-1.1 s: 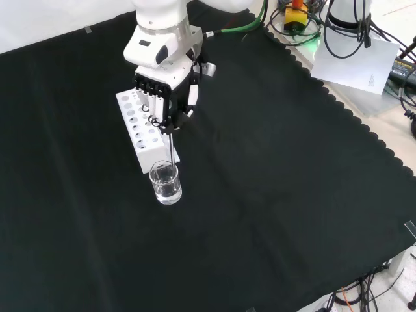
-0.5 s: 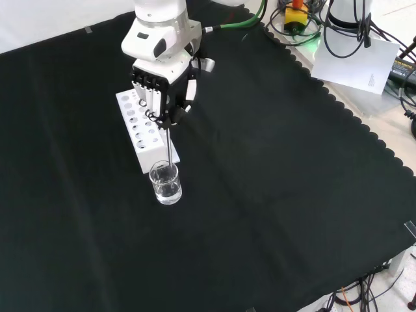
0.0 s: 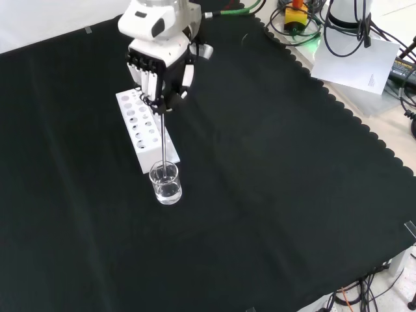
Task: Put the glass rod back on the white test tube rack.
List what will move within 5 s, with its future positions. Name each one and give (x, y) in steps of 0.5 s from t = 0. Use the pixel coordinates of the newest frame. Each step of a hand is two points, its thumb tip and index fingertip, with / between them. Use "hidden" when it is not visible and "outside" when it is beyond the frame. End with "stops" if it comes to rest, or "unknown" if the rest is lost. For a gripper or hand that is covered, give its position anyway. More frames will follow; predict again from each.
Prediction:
glass rod: (163, 141) (159, 128) (148, 95) (131, 69) (127, 56) (133, 57) (141, 57) (141, 58) (141, 63) (142, 69) (141, 73)
white and black robot hand: (165, 109)/(159, 111) (161, 94)/(155, 96) (150, 57)/(143, 58) (132, 32)/(125, 33) (127, 20)/(120, 20) (133, 20)/(126, 21) (142, 22)/(135, 22) (142, 23)/(135, 23) (142, 28)/(135, 29) (142, 34)/(134, 35) (139, 38)/(132, 39)

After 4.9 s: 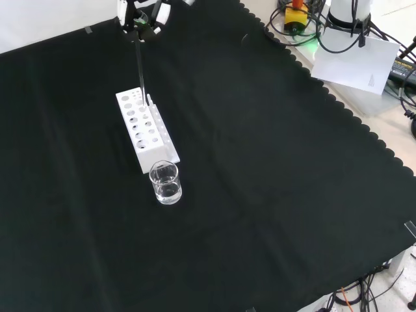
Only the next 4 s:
glass rod: (141, 72) (140, 79) (139, 86) (137, 91) (135, 93) stops
white and black robot hand: (140, 37)/(133, 38) (138, 46)/(131, 47) (137, 56)/(129, 57) (134, 62)/(126, 63) (132, 64)/(124, 65) (131, 64)/(124, 66) (132, 68)/(120, 70) (142, 68)/(110, 73) (137, 57)/(96, 60)

